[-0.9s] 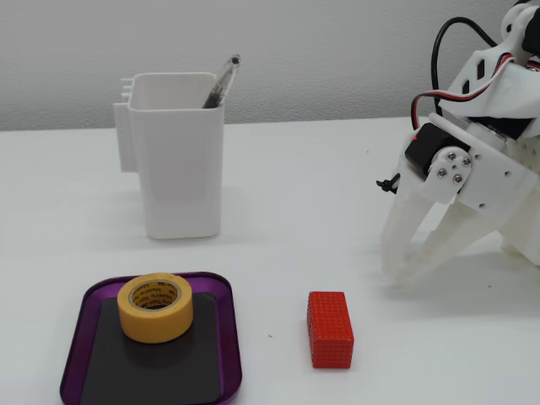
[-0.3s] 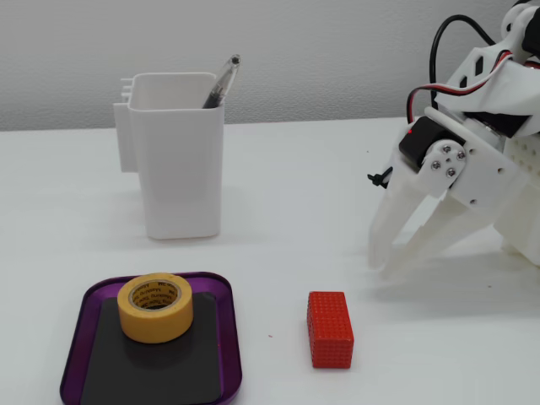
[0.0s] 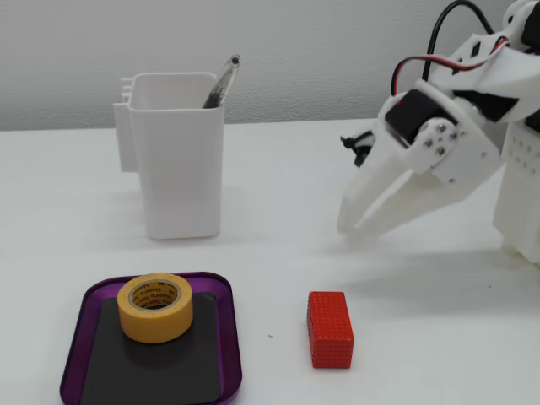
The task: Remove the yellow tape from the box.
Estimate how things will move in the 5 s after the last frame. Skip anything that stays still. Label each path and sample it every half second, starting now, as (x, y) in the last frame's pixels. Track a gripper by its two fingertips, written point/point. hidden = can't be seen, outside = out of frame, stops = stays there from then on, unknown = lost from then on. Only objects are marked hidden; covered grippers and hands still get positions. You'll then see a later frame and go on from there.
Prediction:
yellow tape roll: (155, 308) (155, 308) (155, 308) (155, 308) (178, 298) (234, 273) (290, 248) (332, 261) (325, 268) stops
gripper: (369, 180)/(369, 180) (339, 198)/(325, 184) (242, 259)/(233, 242) (225, 271)/(220, 255) (222, 280)/(221, 279) (198, 138)/(198, 138) (308, 188)/(308, 188) (351, 227)/(351, 227) (346, 210)/(334, 193) (376, 107)/(364, 88) (390, 187)/(383, 169)

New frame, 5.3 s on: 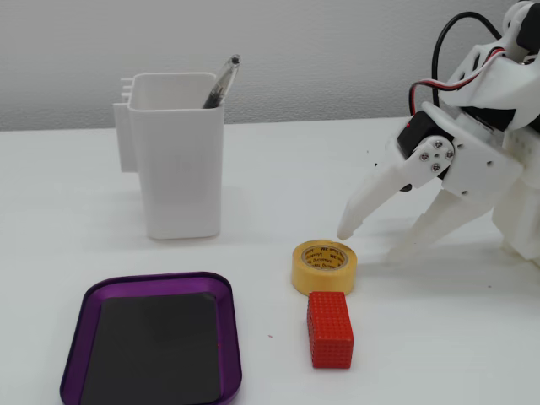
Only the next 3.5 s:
gripper: (398, 208)/(391, 191) (401, 208)/(400, 207) stops

